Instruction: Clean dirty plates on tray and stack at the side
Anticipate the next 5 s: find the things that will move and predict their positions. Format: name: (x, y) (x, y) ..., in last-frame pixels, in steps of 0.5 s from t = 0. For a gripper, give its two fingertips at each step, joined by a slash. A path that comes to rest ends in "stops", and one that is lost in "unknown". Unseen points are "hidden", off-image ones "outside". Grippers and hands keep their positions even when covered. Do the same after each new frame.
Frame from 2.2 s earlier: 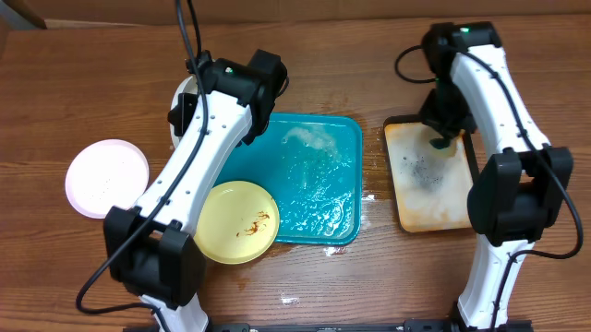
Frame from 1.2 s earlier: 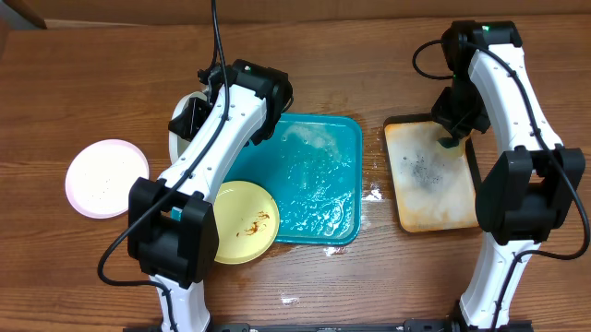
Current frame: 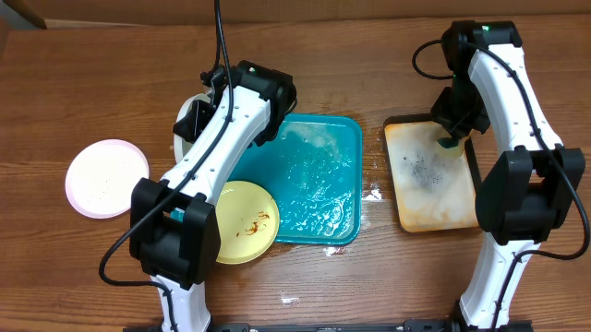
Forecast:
white plate: (196, 132) (240, 143) (209, 137) (177, 131) (147, 144) (117, 170) (106, 179) stops
yellow-green sponge: (450, 142) (450, 142) (450, 143) (450, 144) (450, 145) (450, 146) (451, 147) (451, 147) (440, 138) (412, 160) (408, 177)
robot's left gripper: (176, 132)/(176, 132) (212, 136)/(212, 136) (241, 110)/(241, 110) (146, 132)/(147, 132) (118, 197)/(118, 197) (94, 217)/(94, 217) (83, 221)/(85, 213) (112, 205)/(120, 182) (170, 189)/(189, 172) (197, 206)/(219, 195) (201, 241)/(226, 230)
robot's right gripper: (459, 139)/(459, 139) (459, 140)/(459, 140) (459, 140)/(459, 140) (459, 142)/(460, 142) (460, 142)/(460, 142) (460, 144)/(460, 144) (460, 145)/(461, 145) (460, 145)/(461, 145) (443, 135)/(443, 135) (413, 164)/(413, 164) (408, 178)/(408, 178)

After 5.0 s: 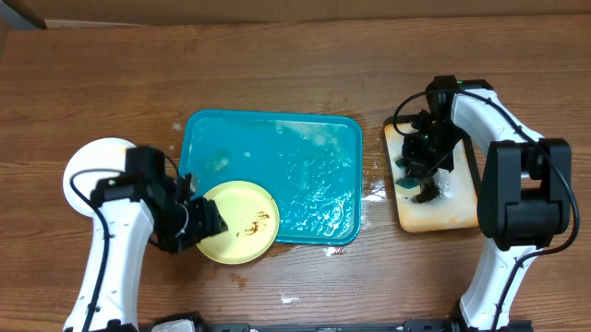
yellow plate: (235, 222) (235, 222) (235, 222) (241, 201) (241, 194) (242, 186) (245, 184) (247, 181) (249, 178) (260, 176) (276, 174)
yellow-green sponge: (408, 177) (406, 177) (406, 179) (406, 181) (410, 177) (414, 172) (420, 168) (424, 160) (405, 148) (347, 148) (300, 163)
black tray of soapy water: (433, 172) (433, 172) (432, 174) (432, 176) (437, 171) (442, 165) (450, 161) stops
robot's left gripper: (201, 241)/(226, 230) (192, 241)/(218, 225) (188, 246)/(208, 233) (208, 225)/(208, 225) (201, 211)/(201, 211) (206, 205)/(206, 205) (209, 201)/(209, 201) (210, 195)/(210, 195) (211, 193)/(211, 193) (222, 189)/(222, 189) (242, 183)/(242, 183)
robot's right gripper: (408, 178)/(408, 178) (407, 178)/(407, 179) (407, 181)/(407, 181) (407, 182)/(407, 182) (409, 179)/(409, 179) (418, 168)/(418, 168) (426, 164)/(426, 164) (424, 161)/(424, 161) (420, 142)/(420, 142) (340, 150)/(340, 150) (306, 158)/(306, 158)

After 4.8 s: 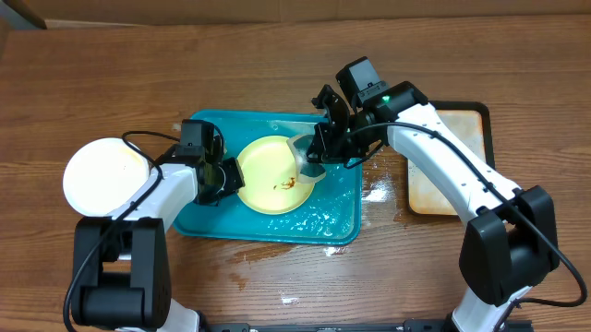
yellow plate: (274, 174) (280, 172) (280, 177) (282, 178) (283, 180) (284, 183) (285, 187) (285, 191) (285, 195) stops
yellow-green sponge: (306, 158) (292, 172) (274, 191) (299, 184) (314, 180) (313, 179) (313, 179) (312, 181) (311, 184) (315, 175) (328, 148)
robot's left gripper: (238, 185)/(238, 184) (243, 185)/(243, 185) (245, 193)/(245, 192) (246, 198)/(247, 198) (246, 202)/(246, 201) (246, 205)/(246, 205) (251, 208)/(251, 208) (247, 213)/(247, 212) (247, 213)/(247, 213) stops
robot's right gripper: (309, 159)/(309, 159) (293, 177)/(293, 177) (277, 194)/(277, 194) (321, 183)/(321, 183) (294, 170)/(294, 170) (302, 180)/(303, 180) (322, 178)/(322, 178) (270, 167)/(270, 167) (276, 198)/(276, 198) (323, 183)/(323, 183) (335, 140)/(335, 140)

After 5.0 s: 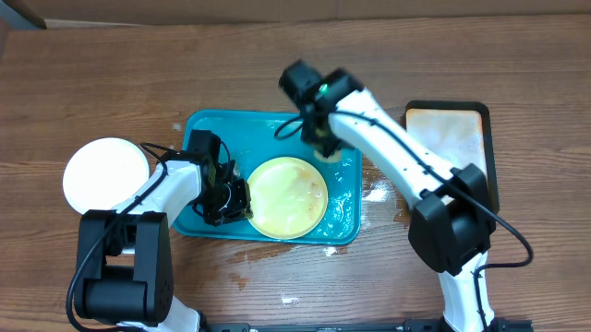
yellow plate: (286, 197) (272, 196) (252, 175) (223, 164) (200, 141) (195, 134) (207, 132) (222, 129) (237, 127) (169, 162) (116, 181)
yellow-green sponge: (328, 148) (384, 148) (404, 150) (415, 162) (425, 172) (428, 175) (427, 176) (426, 177) stops
robot's left gripper: (249, 217)/(249, 217) (232, 209)/(232, 209) (207, 154)/(207, 154) (187, 159)/(187, 159) (173, 143)/(173, 143) (173, 136)/(173, 136) (172, 135)/(172, 135) (191, 149)/(191, 149) (208, 144)/(208, 144) (129, 196)/(129, 196) (84, 225)/(84, 225)
robot's right gripper: (335, 140)/(335, 140) (395, 139)/(395, 139) (425, 133)/(425, 133) (424, 163)/(424, 163) (434, 173)/(435, 173) (437, 174)/(438, 174) (437, 173)/(437, 173) (437, 174)/(437, 174) (434, 175)/(434, 175) stops

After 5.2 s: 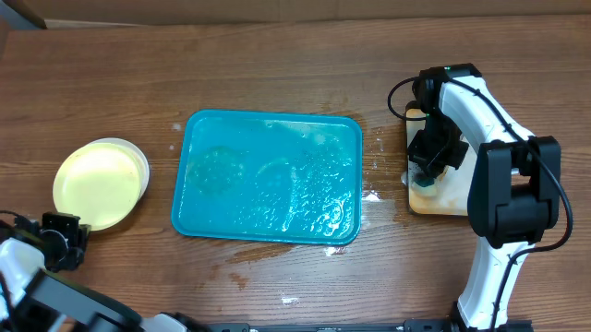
yellow plate: (98, 186) (113, 175) (109, 180) stops
yellow-green sponge: (425, 181) (425, 181) (425, 181) (425, 176) (426, 171) (471, 150) (449, 141) (445, 144) (438, 168) (436, 177) (436, 177)
robot's left gripper: (89, 227)/(89, 227) (100, 216)/(100, 211) (100, 224)/(101, 220) (86, 233)/(90, 201) (128, 144)/(154, 119) (223, 152)/(258, 146) (225, 153)/(262, 147) (223, 155)/(264, 148) (222, 155)/(265, 148) stops
robot's right gripper: (435, 179)/(435, 179) (435, 179)/(435, 179) (435, 180)/(435, 180) (434, 178)/(435, 178) (436, 167)/(436, 167) (481, 147)/(481, 147) (455, 133)/(455, 133) (443, 134)/(463, 143) (442, 133)/(464, 144) (434, 124)/(478, 142) (452, 84)/(502, 102)

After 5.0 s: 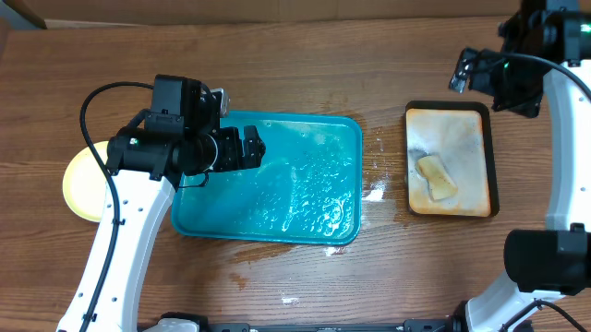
robot's right gripper: (452, 84)/(502, 102) (479, 50)/(536, 70) (473, 56)/(528, 75) (463, 57)/(513, 76) (462, 47)/(514, 66) (511, 23)/(576, 42) outside (531, 165)/outside (457, 174)/(509, 172) (440, 184)/(487, 182) (435, 186)/(479, 185)

